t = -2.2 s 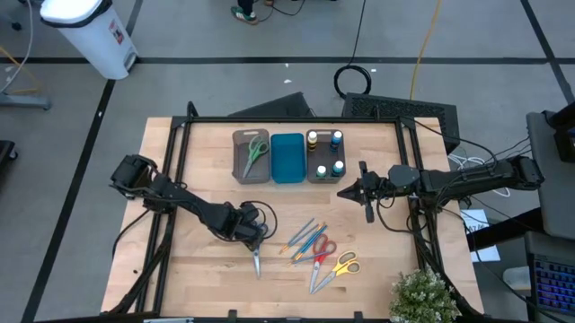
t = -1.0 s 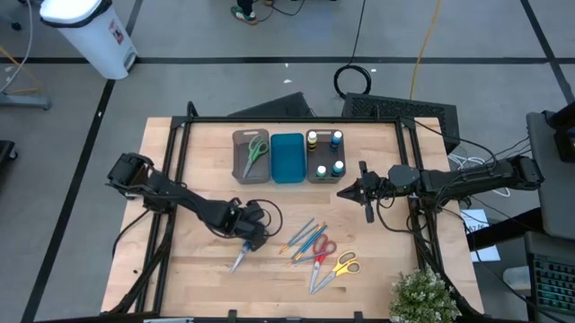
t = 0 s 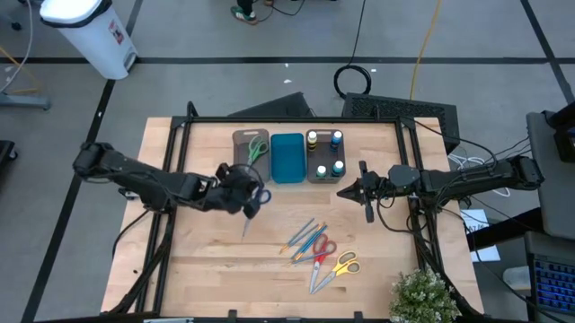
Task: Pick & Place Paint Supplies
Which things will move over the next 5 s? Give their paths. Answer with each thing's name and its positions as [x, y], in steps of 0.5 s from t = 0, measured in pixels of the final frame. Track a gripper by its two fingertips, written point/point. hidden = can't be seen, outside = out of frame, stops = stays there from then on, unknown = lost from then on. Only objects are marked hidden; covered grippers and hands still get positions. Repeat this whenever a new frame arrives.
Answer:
blue-handled scissors: [256, 205] [258, 179] [255, 161] [253, 151] [254, 153] [254, 155] stops
robot's left gripper: [258, 181]/[259, 182] [262, 155]/[263, 156] [246, 121]/[247, 122] [250, 122]/[251, 123] [253, 123]/[254, 124] [256, 127]/[257, 128] [255, 132]/[256, 133] [256, 134]/[257, 135] [251, 138]/[252, 139] stops

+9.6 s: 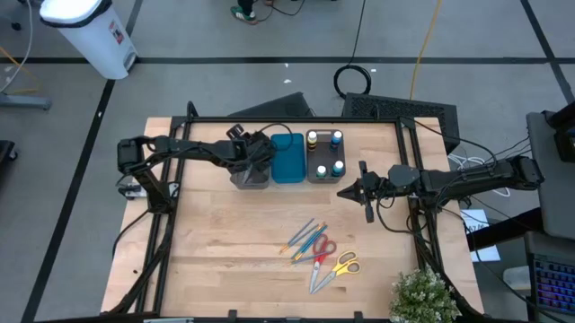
yellow-handled scissors: [340, 270] [340, 270] [340, 270] [340, 270] [341, 270] [342, 270] [344, 270] [334, 247] [323, 219] [315, 202] [313, 201]
robot's left gripper: [252, 137]/[257, 143] [257, 138]/[264, 145] [267, 158]/[274, 166] [274, 163]/[281, 170] [274, 164]/[281, 171] [275, 164]/[281, 171] [276, 163]/[283, 170] [284, 172]/[290, 177] [295, 187]/[300, 194] [308, 200]/[310, 207] [306, 199]/[309, 206]
robot's right gripper: [337, 194]/[337, 194] [337, 195]/[337, 193] [342, 247]/[338, 235] [348, 256]/[345, 247] [349, 251]/[348, 245] [349, 248]/[349, 248] [349, 253]/[348, 252] [338, 236]/[337, 235] [328, 200]/[328, 199] [326, 189]/[326, 188] [324, 189]/[324, 188]

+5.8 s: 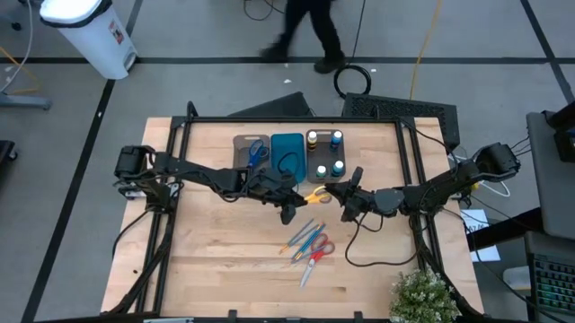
yellow-handled scissors: [311, 199] [287, 179] [263, 160] [254, 152] [256, 154] stops
robot's left gripper: [307, 200]/[307, 202] [292, 170]/[293, 171] [253, 157]/[254, 158] [251, 157]/[252, 158] [256, 159]/[257, 160] [255, 161]/[257, 162] [254, 161]/[258, 163] [254, 161]/[259, 164] [251, 155]/[261, 162] [252, 155]/[261, 163] [254, 159]/[262, 168]
robot's right gripper: [324, 188]/[324, 187] [329, 182]/[332, 177] [330, 187]/[333, 181] stops

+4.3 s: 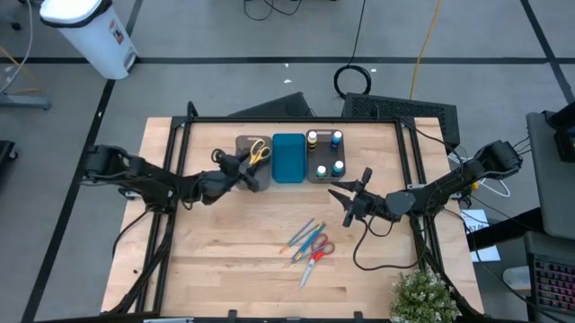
robot's left gripper: [252, 153]/[261, 161] [252, 158]/[261, 166] [255, 161]/[263, 169] [255, 159]/[263, 167] [257, 162]/[265, 171] stops
robot's right gripper: [328, 190]/[330, 184] [328, 190]/[330, 184] [322, 216]/[322, 208] [308, 259]/[304, 248] [310, 251]/[307, 243] [313, 248]/[311, 245] [312, 250]/[311, 247] [309, 250]/[305, 242] [300, 248]/[297, 241] [287, 254]/[284, 247] [285, 255]/[282, 249]

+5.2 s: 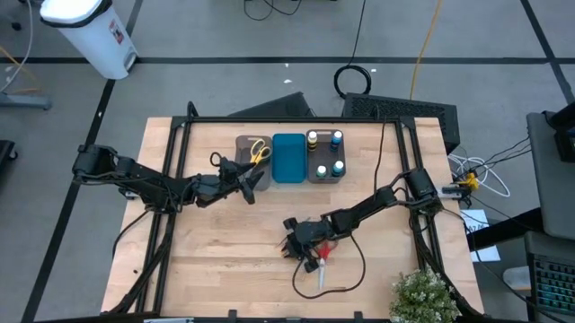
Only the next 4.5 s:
blue paintbrush: [299, 241] hidden hidden hidden [302, 213] [301, 211] [301, 209] [298, 191] [291, 167] [288, 166]
robot's left gripper: [257, 164]/[264, 172] [257, 164]/[264, 172] [257, 164]/[264, 172] [261, 169]/[267, 178] [290, 190]/[292, 204] [313, 200]/[314, 216] [313, 213]/[313, 216] [304, 194]/[304, 195] [291, 155]/[291, 155] [294, 155]/[294, 156]
robot's right gripper: [287, 252]/[285, 248] [288, 250]/[288, 249] [284, 251]/[284, 251] [283, 244]/[283, 244] [288, 214]/[288, 214] [289, 214]/[289, 214] [289, 214]/[289, 214] [303, 210]/[303, 206] [324, 217]/[323, 211] [325, 214]/[324, 208]

